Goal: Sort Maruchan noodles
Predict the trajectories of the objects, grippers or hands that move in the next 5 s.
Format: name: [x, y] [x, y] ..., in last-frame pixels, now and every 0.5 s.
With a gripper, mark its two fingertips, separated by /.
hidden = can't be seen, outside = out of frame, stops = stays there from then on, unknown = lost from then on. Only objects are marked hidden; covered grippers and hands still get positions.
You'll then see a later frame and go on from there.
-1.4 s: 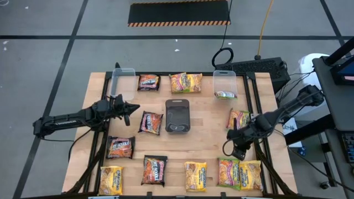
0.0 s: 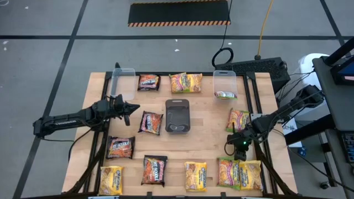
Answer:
green and pink noodle packet: [228, 173] [225, 173] [222, 174] [219, 171] [216, 157] [213, 143] [208, 127] [207, 110] [212, 96] [216, 92] [220, 88]
robot's right gripper: [235, 161]/[235, 158] [233, 162]/[233, 159] [228, 164]/[228, 164] [220, 161]/[220, 161] [222, 148]/[222, 148] [218, 134]/[218, 134] [216, 121]/[216, 121] [212, 106]/[212, 106] [217, 86]/[217, 86] [226, 71]/[226, 71] [230, 73]/[230, 73]

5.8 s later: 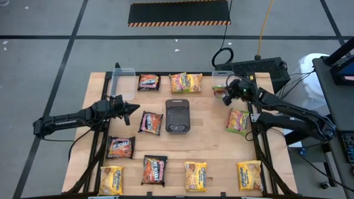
robot's left gripper: [141, 107]/[141, 107] [141, 107]/[141, 107] [141, 107]/[141, 107] [141, 107]/[141, 107] [141, 107]/[141, 107] [141, 107]/[141, 107] [140, 103]/[141, 103] [137, 96]/[137, 97] [148, 97]/[148, 97] [172, 88]/[172, 88] [198, 84]/[198, 84]
robot's right gripper: [225, 87]/[225, 87] [229, 89]/[229, 89] [229, 92]/[229, 92] [229, 92]/[229, 92] [228, 92]/[230, 91] [228, 87]/[230, 85] [230, 85]/[231, 83] [232, 78]/[233, 77] [232, 77]/[234, 76] [236, 83]/[237, 81] [245, 88]/[247, 86]

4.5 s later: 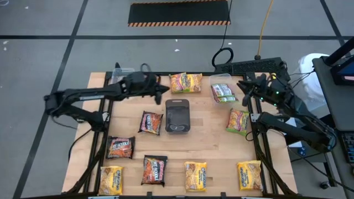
robot's left gripper: [172, 88]/[172, 88] [198, 84]/[198, 84] [207, 79]/[207, 79] stops
robot's right gripper: [236, 83]/[237, 81] [245, 88]/[247, 86] [246, 103]/[247, 101] [243, 109]/[243, 106] [240, 110]/[239, 108] [234, 108]/[234, 106] [234, 107]/[234, 105] [232, 104]/[232, 103] [233, 106]/[233, 104] [235, 104]/[235, 100] [232, 102]/[232, 99]

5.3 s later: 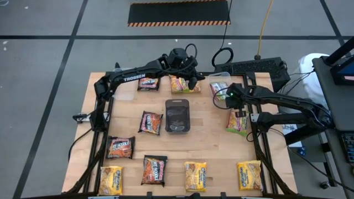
robot's left gripper: [205, 78]/[205, 78] [205, 78]/[205, 78] [205, 78]/[205, 78] [205, 78]/[205, 78] [204, 76]/[204, 77] [208, 79]/[208, 79] [218, 79]/[218, 79] [218, 82]/[218, 82] [219, 85]/[219, 85] stops

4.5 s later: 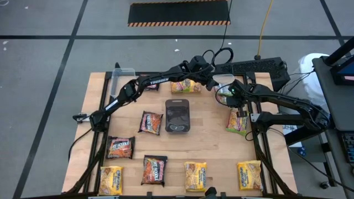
robot's right gripper: [232, 103]/[232, 103] [233, 102]/[233, 102] [233, 103]/[233, 102] [233, 103]/[233, 102] [232, 102]/[232, 102] [232, 102]/[232, 102] [231, 101]/[231, 101] [231, 101]/[231, 101] [232, 102]/[232, 100] [235, 97]/[235, 95] [235, 94]/[235, 91]

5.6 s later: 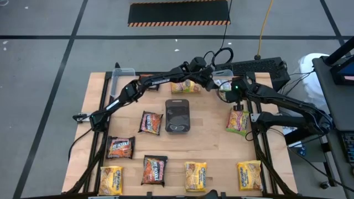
robot's right gripper: [229, 94]/[229, 92] [232, 93]/[232, 91] [236, 97]/[236, 95] [236, 98]/[236, 96] [231, 93]/[231, 91] [226, 91]/[226, 89] stops

